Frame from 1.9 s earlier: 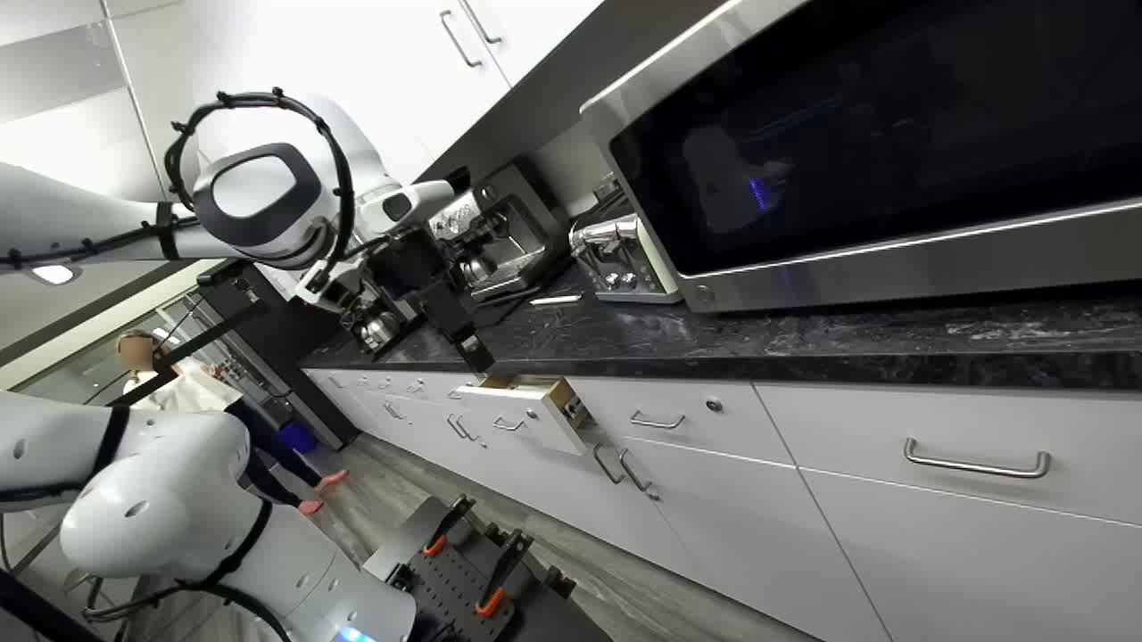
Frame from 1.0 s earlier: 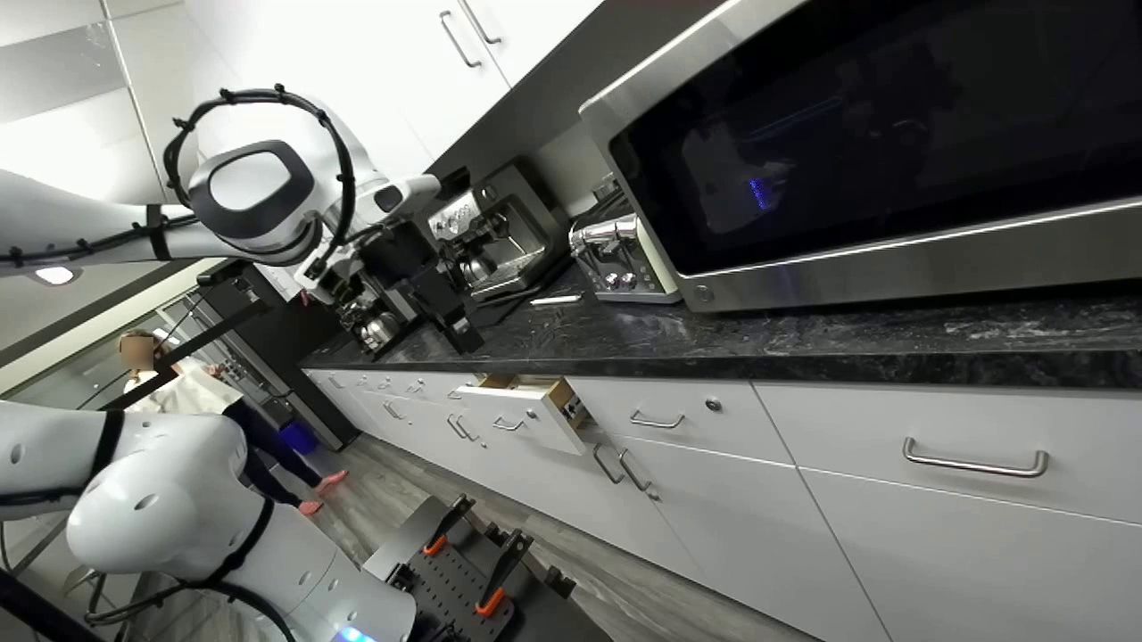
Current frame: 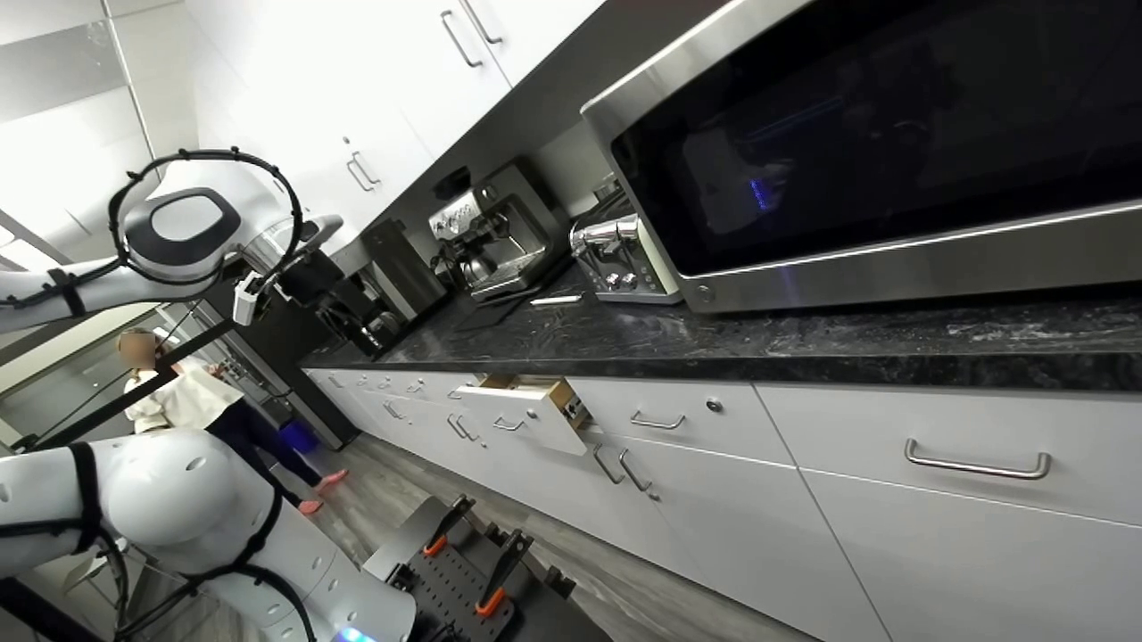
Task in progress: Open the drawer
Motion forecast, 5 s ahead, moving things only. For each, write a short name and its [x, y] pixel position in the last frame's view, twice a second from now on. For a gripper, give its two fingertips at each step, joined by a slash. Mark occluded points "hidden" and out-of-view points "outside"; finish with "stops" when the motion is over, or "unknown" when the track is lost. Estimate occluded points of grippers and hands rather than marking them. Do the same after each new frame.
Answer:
gripper: [391, 340]/[375, 351] [374, 331]/[354, 325] [376, 346]/[354, 341] [385, 354]/[369, 341] [405, 390]/[394, 368] [406, 392]/[397, 368] [398, 392]/[395, 362] [396, 388]/[393, 358] [420, 400]/[413, 377] [429, 400]/[416, 384] [420, 407]/[407, 406]

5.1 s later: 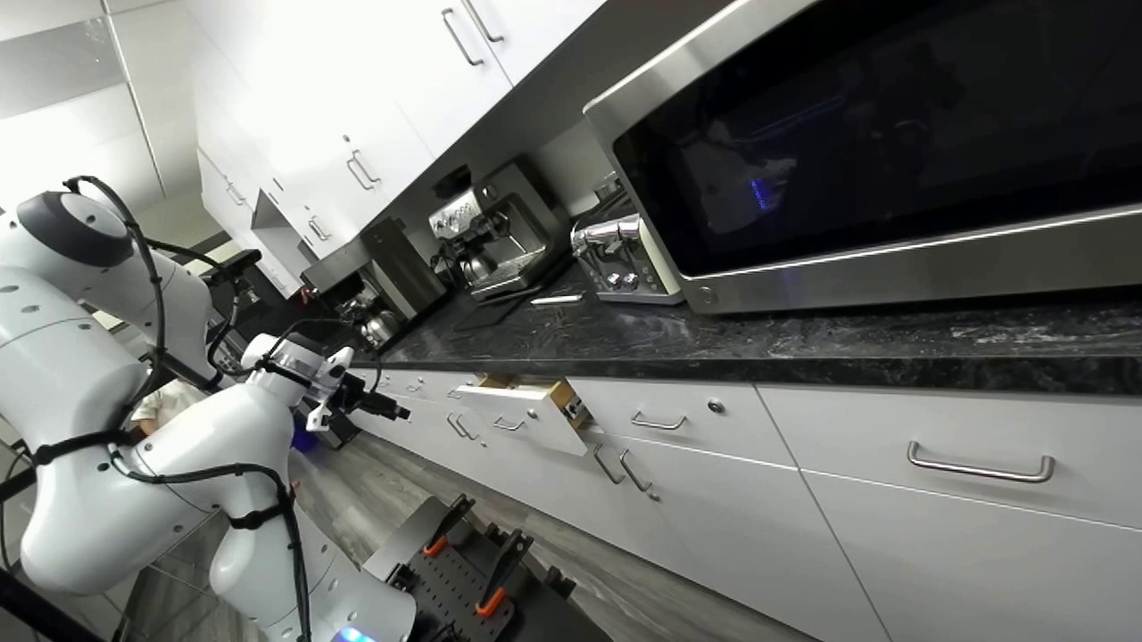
gripper: [407, 414]/[395, 416] [416, 413]/[408, 418] [418, 423]/[420, 438] [427, 420]/[434, 437] [430, 422]/[447, 443] [433, 411]/[458, 432] [444, 411]/[468, 433] [469, 403]/[493, 427] [476, 406]/[498, 433] [486, 405]/[508, 431] [496, 410]/[511, 427]

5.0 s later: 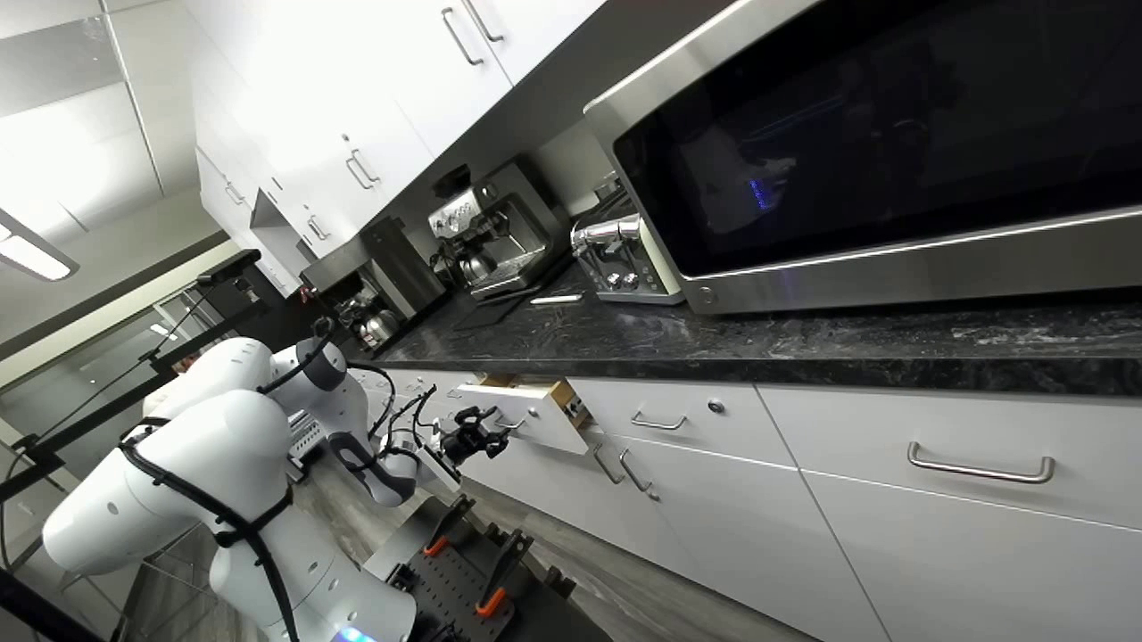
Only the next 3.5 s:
white wooden drawer with metal handle: [528, 408] [530, 407] [523, 414] [508, 429] [493, 444] stops
gripper: [496, 410]/[511, 427] [503, 416]/[506, 419] [493, 427]/[496, 430] [456, 468]/[458, 471] [438, 483]/[443, 487] [405, 471]/[421, 487] [373, 447]/[389, 470] [374, 435]/[382, 452]

